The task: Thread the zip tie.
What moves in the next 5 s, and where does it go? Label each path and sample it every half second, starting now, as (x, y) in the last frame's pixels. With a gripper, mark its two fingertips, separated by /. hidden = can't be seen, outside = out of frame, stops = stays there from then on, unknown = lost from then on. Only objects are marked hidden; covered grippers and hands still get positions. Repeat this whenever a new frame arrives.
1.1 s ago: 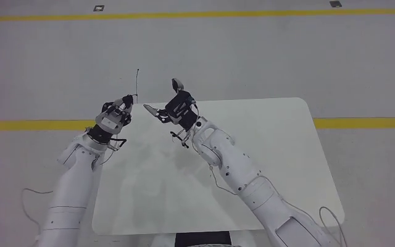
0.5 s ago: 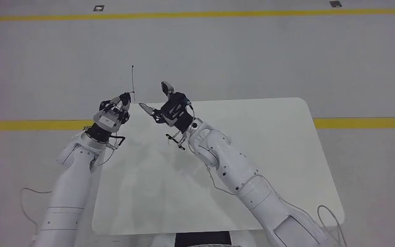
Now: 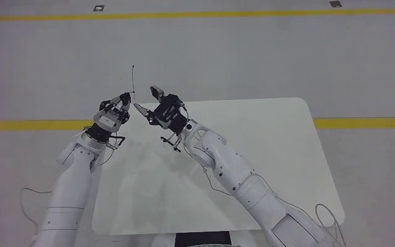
black zip tie: (133, 83) (133, 83) (133, 83) (130, 83) (130, 82) (131, 82) (131, 83) (132, 87) (137, 93) (144, 97) (139, 100)
robot's right gripper: (133, 107)/(152, 88) (131, 106)/(147, 89) (131, 103)/(144, 90) (134, 99)/(141, 91) (133, 98)/(140, 91) (133, 99)/(140, 92) (131, 98)/(138, 91) (134, 95)/(134, 94) (144, 98)/(144, 97) (154, 100)/(154, 100) (156, 101)/(157, 101)

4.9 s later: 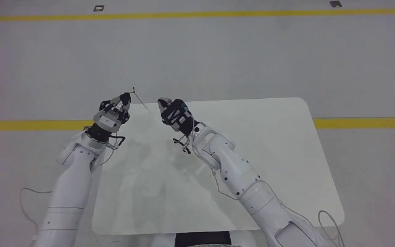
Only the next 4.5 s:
black zip tie: (139, 100) (138, 102) (138, 102) (139, 101) (141, 99) (144, 105) (136, 103) (139, 104) (147, 107) (155, 111)
black zip tie: (126, 94) (126, 94) (126, 94) (126, 94) (126, 94) (127, 94) (127, 94) (127, 94) (135, 97) (143, 99)
robot's left gripper: (130, 94)/(129, 94) (130, 94)/(129, 94) (130, 94)/(129, 94) (130, 94)/(129, 94) (130, 94)/(129, 94) (130, 94)/(129, 94) (130, 94)/(129, 94) (130, 94)/(129, 94) (134, 95)/(134, 94) (145, 100)/(144, 100)
robot's right gripper: (157, 101)/(157, 100) (151, 100)/(156, 95) (138, 109)/(151, 95) (133, 112)/(145, 99) (140, 101)/(140, 101) (142, 107)/(143, 107) (162, 101)/(163, 101) (173, 110)/(202, 87) (193, 96)/(227, 81) (221, 84)/(247, 77)

